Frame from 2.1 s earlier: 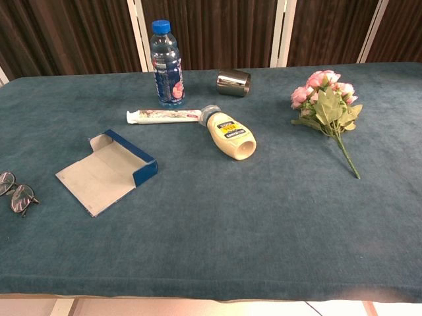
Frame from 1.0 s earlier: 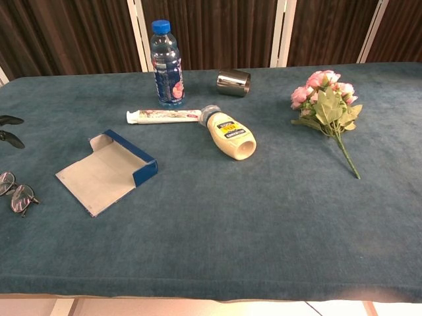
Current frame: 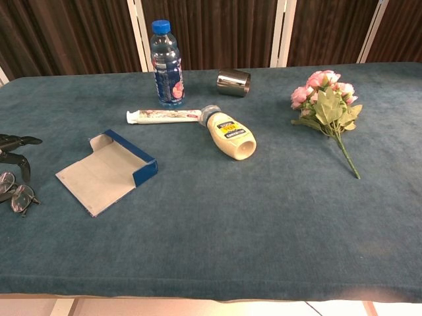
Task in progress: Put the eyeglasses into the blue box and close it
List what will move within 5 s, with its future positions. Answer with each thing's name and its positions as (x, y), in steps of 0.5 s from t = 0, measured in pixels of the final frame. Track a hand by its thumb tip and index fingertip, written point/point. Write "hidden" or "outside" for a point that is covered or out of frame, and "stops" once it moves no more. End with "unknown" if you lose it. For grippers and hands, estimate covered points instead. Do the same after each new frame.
round-framed eyeglasses: (15, 193) (15, 194) (18, 188) (62, 157) (98, 149) (110, 153) (116, 156) (116, 157) (116, 158) stops
left robot hand: (13, 192)/(27, 180) (13, 189)/(16, 186) (14, 185)/(17, 181) (59, 154)/(62, 150) (96, 145)/(99, 141) (108, 150)/(111, 146) (114, 154)/(117, 150) (115, 155)/(118, 151) (114, 155)/(117, 152) (112, 154)/(138, 121) (78, 171)/(109, 120)

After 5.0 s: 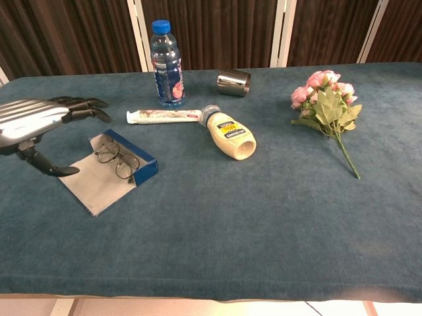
round-framed eyeglasses: (118, 161) (118, 161) (118, 161) (118, 161) (118, 161) (118, 161) (119, 161) (120, 161) (122, 159) (123, 152) (124, 145)
blue folding box: (108, 171) (108, 171) (108, 171) (108, 171) (108, 171) (108, 171) (109, 171) (111, 172) (115, 168) (119, 158) (122, 150)
left robot hand: (78, 171)/(109, 120) (51, 196)/(89, 147) (53, 209)/(87, 173) (67, 208)/(95, 180) (75, 207)/(100, 182) (80, 208)/(103, 185) (87, 208)/(106, 188) (94, 211)/(113, 191) (106, 202)/(123, 179) (119, 182)/(133, 157) (124, 164)/(133, 144)

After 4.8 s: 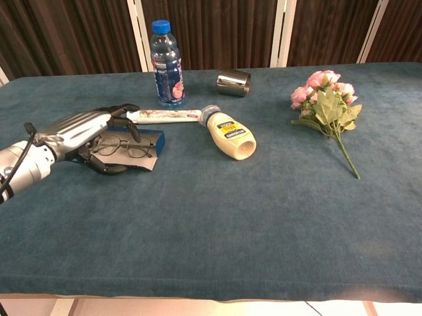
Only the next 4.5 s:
round-framed eyeglasses: (124, 147) (124, 144) (124, 150) (123, 159) (123, 158) (124, 159) hidden hidden hidden hidden
blue folding box: (121, 150) (123, 149) (121, 154) (119, 159) (123, 159) stops
left robot hand: (126, 167)/(139, 142) (122, 159)/(123, 147) (109, 164)/(111, 155) (102, 170)/(102, 163) (111, 160)/(113, 156) (122, 152)/(121, 145) (125, 145)/(141, 127) (121, 144)/(143, 120) (112, 157)/(138, 132) (109, 165)/(132, 142)

